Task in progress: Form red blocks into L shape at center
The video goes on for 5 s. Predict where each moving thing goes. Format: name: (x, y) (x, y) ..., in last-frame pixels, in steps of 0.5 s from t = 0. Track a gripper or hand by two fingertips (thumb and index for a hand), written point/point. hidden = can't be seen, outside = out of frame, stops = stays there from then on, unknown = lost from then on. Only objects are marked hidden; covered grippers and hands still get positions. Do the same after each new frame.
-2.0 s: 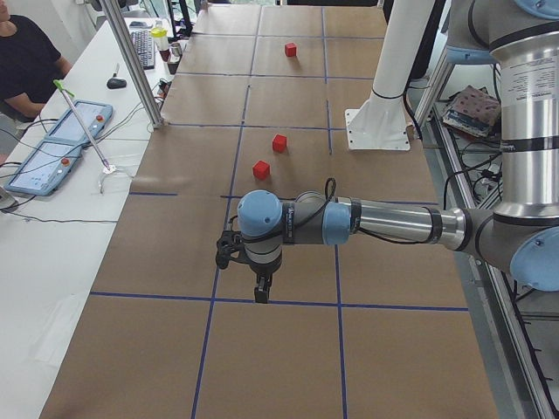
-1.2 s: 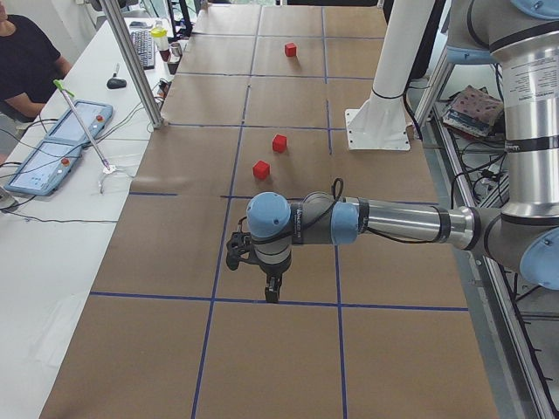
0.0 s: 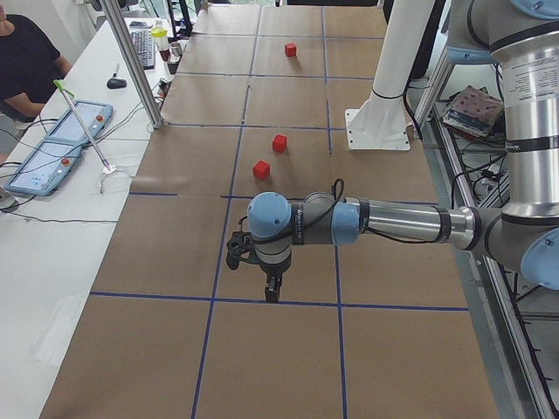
robot's right gripper: (279, 8)/(280, 2) (279, 11)/(279, 5) (280, 16)/(280, 10) (282, 30)/(280, 25) (285, 43)/(280, 36) (288, 48)/(282, 40) (291, 52)/(285, 44) (292, 54)/(287, 47) (293, 56)/(287, 48) (292, 55)/(288, 50) (288, 58)/(284, 53)

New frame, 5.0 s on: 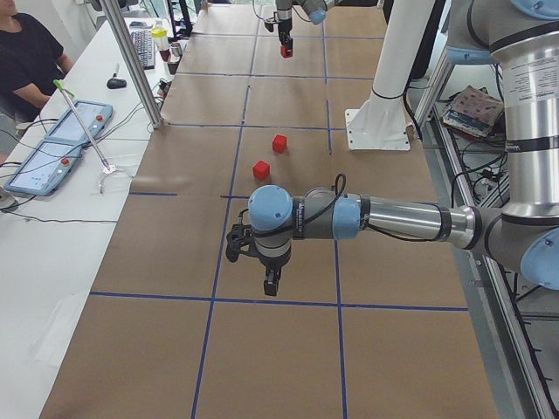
red cube: (286, 51) (288, 73) (289, 95) (291, 108) (293, 115) (295, 121) stops
robot's right gripper: (288, 58)/(284, 53) (286, 79)/(284, 75) (288, 103)/(288, 97) (289, 122)/(290, 116) (291, 127)/(292, 120) (292, 129)/(293, 121) (294, 129)/(295, 122) (295, 130)/(295, 123) (295, 130)/(295, 123) (295, 132)/(296, 121) (296, 123)/(296, 112)

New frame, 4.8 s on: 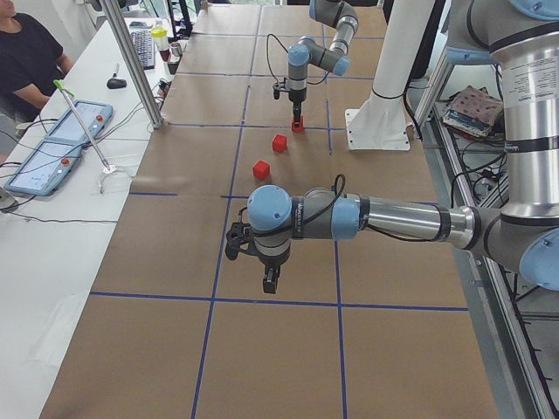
robot's left gripper: (273, 286)/(278, 255) (269, 273)/(276, 243) (267, 238)/(277, 212) (272, 192)/(281, 169) (279, 155)/(288, 135) (278, 147)/(286, 130) (277, 146)/(285, 131) (277, 148)/(286, 134) (275, 150)/(283, 137) (275, 150)/(280, 142) (275, 144)/(279, 137)
robot's right gripper: (296, 128)/(296, 117) (294, 109)/(295, 98) (289, 87)/(291, 79) (286, 73)/(287, 65) (283, 58)/(283, 49) stops

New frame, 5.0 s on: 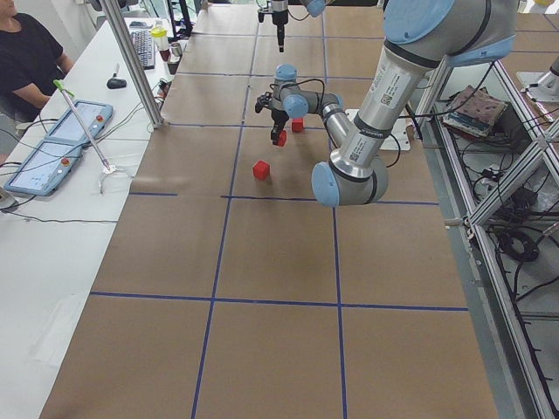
red cube: (279, 138) (282, 131) (286, 125) stops
robot's left gripper: (275, 144)/(279, 137) (279, 135)/(281, 128) (282, 132)/(284, 124) (282, 130)/(283, 123) (282, 129)/(283, 122) (283, 129)/(284, 122) (284, 130)/(284, 122) (286, 130)/(286, 123) (287, 130)/(287, 123) (287, 131)/(287, 120) (283, 126)/(284, 113)

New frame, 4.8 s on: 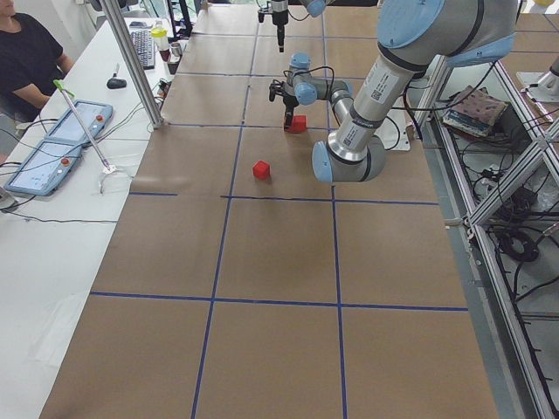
red cube: (261, 170) (261, 170) (261, 170) (261, 170) (261, 170) (261, 170) (261, 170) (261, 170) (261, 166) (263, 158) (268, 141)
human hand on the right: outside outside outside outside outside outside outside outside outside (36, 34)/(35, 36) (11, 10)/(12, 3)
robot's left gripper: (286, 129)/(287, 116) (275, 125)/(277, 111) (257, 142)/(263, 127) (248, 163)/(258, 149) (251, 170)/(261, 155) (252, 174)/(262, 160) (252, 176)/(262, 162) (255, 177)/(265, 163) (258, 175)/(264, 166) (259, 165)/(263, 156) (266, 149)/(266, 140)

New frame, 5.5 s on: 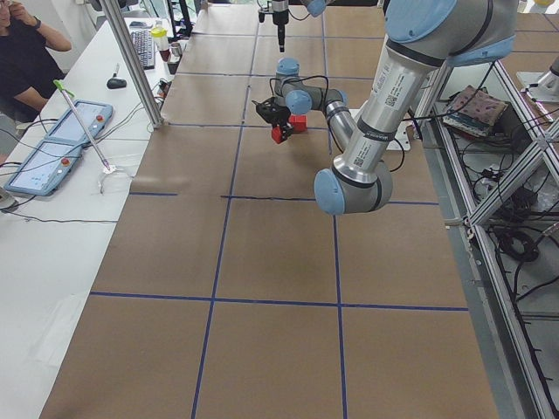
red cube: (279, 134) (284, 135) (288, 136) (287, 135) (288, 132) stops
robot's left gripper: (281, 141)/(275, 133) (291, 140)/(281, 134) (294, 143)/(283, 139) (293, 139)/(281, 136) (294, 136)/(282, 135) stops

